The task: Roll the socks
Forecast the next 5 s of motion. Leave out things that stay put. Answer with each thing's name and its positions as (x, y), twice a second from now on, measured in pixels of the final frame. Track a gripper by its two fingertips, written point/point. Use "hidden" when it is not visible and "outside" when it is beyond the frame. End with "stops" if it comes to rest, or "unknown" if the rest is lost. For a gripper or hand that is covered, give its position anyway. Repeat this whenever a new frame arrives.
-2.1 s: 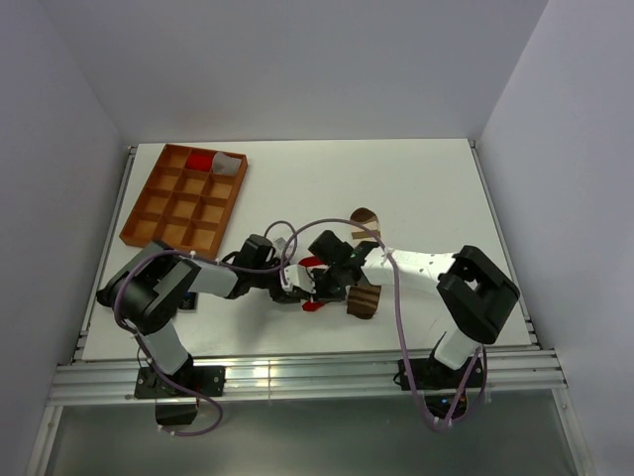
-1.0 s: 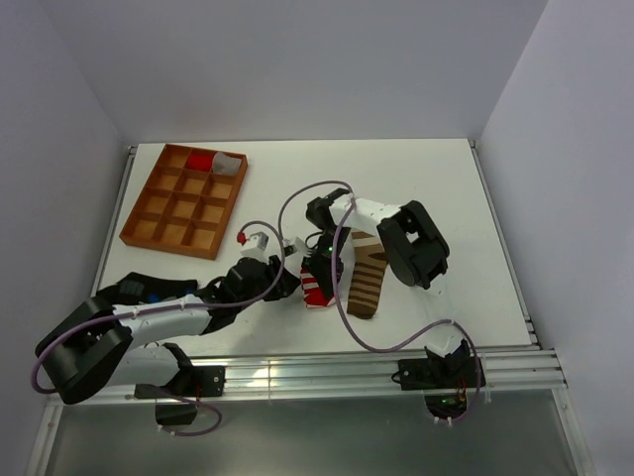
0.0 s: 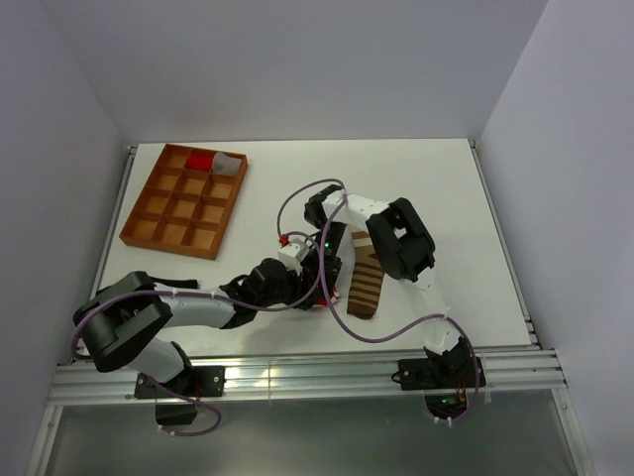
robot's left gripper: (310, 288)/(322, 293) (310, 293)/(321, 298) (324, 296)/(328, 297) (322, 290)/(325, 291) (314, 288)/(318, 288) (314, 298)/(316, 297) (313, 304)/(316, 303) (313, 306)/(316, 304) (310, 302)/(314, 299) (291, 291)/(296, 287) (285, 282)/(292, 279)
robot's right gripper: (326, 298)/(327, 297) (327, 298)/(327, 297) (332, 300)/(334, 295) (336, 280)/(341, 271) (352, 275)/(356, 263) (342, 303)/(339, 285) (329, 311)/(325, 293) (327, 309)/(324, 299) (326, 303)/(325, 297) (324, 297)/(323, 294) (329, 295)/(329, 293)

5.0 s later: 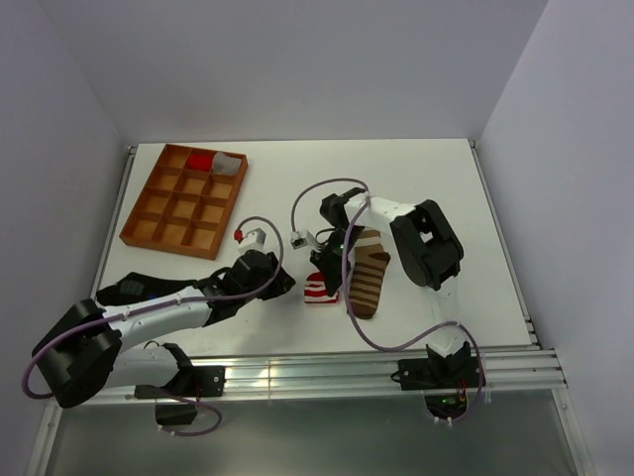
red and white striped sock: (321, 289) (323, 290) (326, 291) (329, 293) (331, 292) (335, 291) (338, 291) (338, 292) (338, 296) (338, 300) (340, 303)
brown striped sock: (368, 264) (368, 264) (368, 264) (368, 264) (368, 264) (369, 263) (372, 262) (392, 255) stops
robot's left gripper: (285, 281)/(293, 279) (310, 277)/(319, 279) (321, 286)/(329, 290) (321, 288)/(330, 292) (329, 291)/(329, 291) (332, 289)/(332, 289) (334, 290)/(334, 290) (333, 290)/(333, 290) (333, 294)/(333, 294) (335, 299)/(335, 299) (336, 302)/(336, 302)
robot's right gripper: (329, 295)/(329, 293) (333, 296)/(333, 295) (335, 296)/(335, 295) (338, 299)/(339, 298) (338, 298)/(342, 292) (344, 283)/(349, 275) (360, 274)/(366, 266) (378, 265)/(387, 256) (368, 264)/(372, 250) (355, 307)/(352, 285) (346, 314)/(341, 291)

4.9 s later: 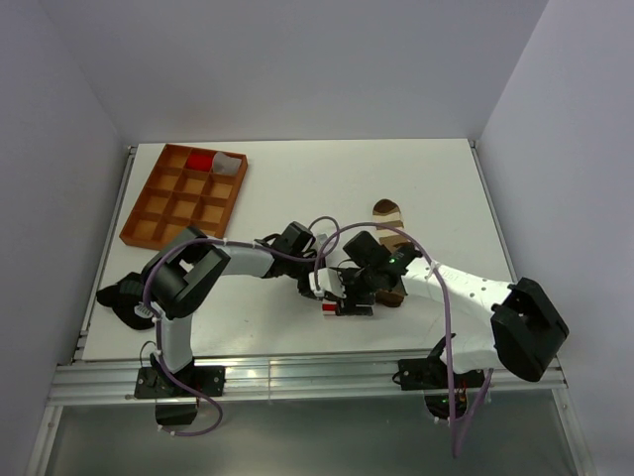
red and white striped sock: (340, 302) (340, 304) (336, 304) (334, 302) (335, 301) (336, 300) (339, 299) (341, 299) (345, 299) (350, 299) (349, 293)
robot's left gripper: (336, 301)/(336, 301) (336, 302)/(336, 302) (329, 303)/(333, 300) (314, 296)/(324, 290) (294, 301)/(306, 293) (314, 311)/(325, 301) (329, 306)/(337, 293) (333, 304)/(340, 293) (338, 302)/(342, 294) (342, 300)/(346, 294) (341, 295)/(344, 289)
robot's right gripper: (348, 314)/(343, 290) (346, 316)/(343, 301) (341, 311)/(341, 305) (340, 306)/(340, 302) (339, 305)/(340, 301) (340, 303)/(342, 300) (343, 302)/(345, 301) (346, 304)/(348, 302) (349, 305)/(351, 303) (353, 305)/(355, 303) (355, 300)/(361, 294)

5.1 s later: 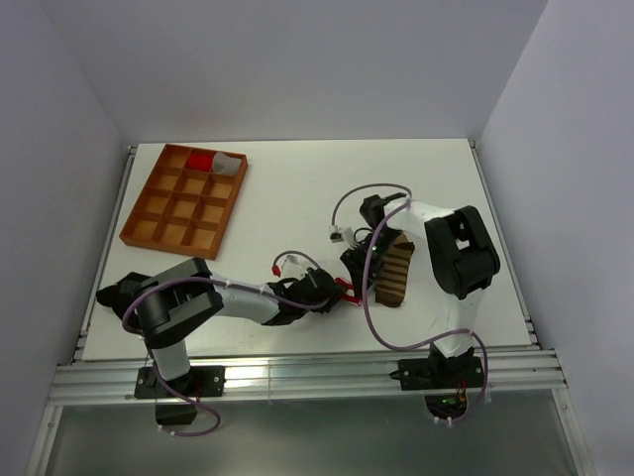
red and white striped sock: (348, 292) (338, 284) (317, 273) (290, 230) (244, 185) (201, 155) (192, 162) (194, 172) (194, 174) stops
robot's left gripper: (340, 293)/(343, 288) (330, 285)/(334, 280) (310, 272)/(315, 268) (282, 237)/(286, 233) (243, 180)/(247, 176) (190, 152)/(192, 148) (185, 163)/(187, 158) (186, 174)/(188, 169) (186, 177)/(188, 172) (185, 180)/(188, 175) (188, 188)/(191, 183)
robot's right gripper: (357, 297)/(363, 290) (370, 276)/(376, 266) (372, 269)/(379, 259) (374, 266)/(381, 256) (375, 257)/(382, 246) (374, 242)/(382, 232) (374, 243)/(382, 233) (374, 243)/(381, 233) (373, 245)/(381, 235) (374, 247)/(381, 237) (374, 250)/(381, 240)

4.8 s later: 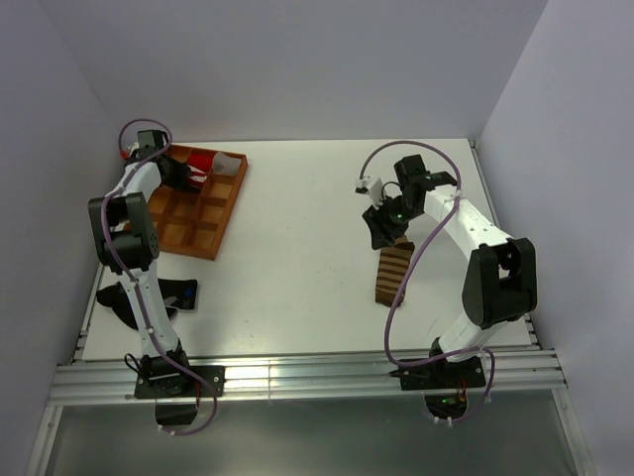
brown striped sock: (393, 254) (393, 254) (393, 254) (393, 254) (393, 254) (393, 254) (393, 254) (393, 254) (393, 252) (382, 242) (358, 239)
robot's left gripper: (187, 182)/(189, 178) (189, 189)/(191, 184) (188, 189)/(191, 182) (185, 192)/(191, 179) (180, 179)/(188, 162) (195, 174)/(204, 158) (223, 190)/(233, 176) (220, 187)/(231, 173) (222, 189)/(233, 175) (222, 191)/(232, 177) (213, 191)/(224, 177)
robot's right gripper: (373, 247)/(381, 237) (374, 255)/(381, 245) (375, 256)/(382, 246) (374, 253)/(380, 244) (374, 251)/(381, 242) (389, 272)/(396, 261) (396, 300)/(401, 285) (390, 307)/(393, 291) (389, 308)/(391, 294) (377, 288)/(378, 282) (354, 282)/(355, 277)

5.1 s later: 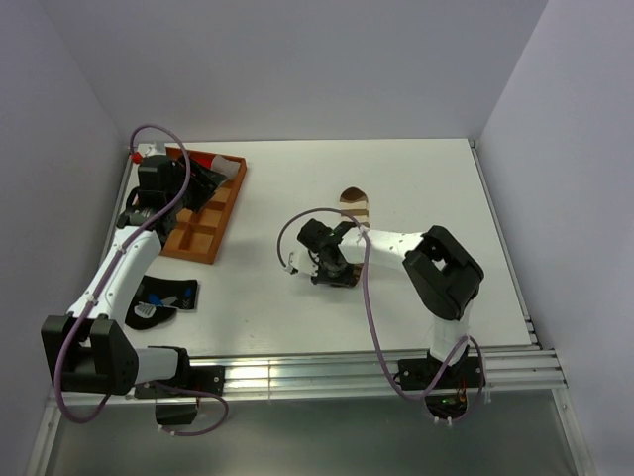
brown striped sock: (352, 238) (342, 246) stops
robot's left gripper: (213, 191)/(224, 177) (214, 201)/(225, 187) (216, 203)/(226, 191) (215, 203)/(226, 191) (217, 210)/(228, 198) (245, 233)/(249, 230) (288, 241)/(291, 241) (318, 264)/(323, 266) (331, 277)/(338, 283) (333, 285)/(339, 289) (339, 283)/(339, 283)
robot's right gripper: (345, 285)/(345, 280) (332, 303)/(333, 291) (339, 307)/(340, 291) (344, 307)/(346, 290) (342, 302)/(343, 296) (338, 290)/(339, 286) (347, 290)/(349, 288) (347, 290)/(349, 288) (347, 290)/(349, 288) stops

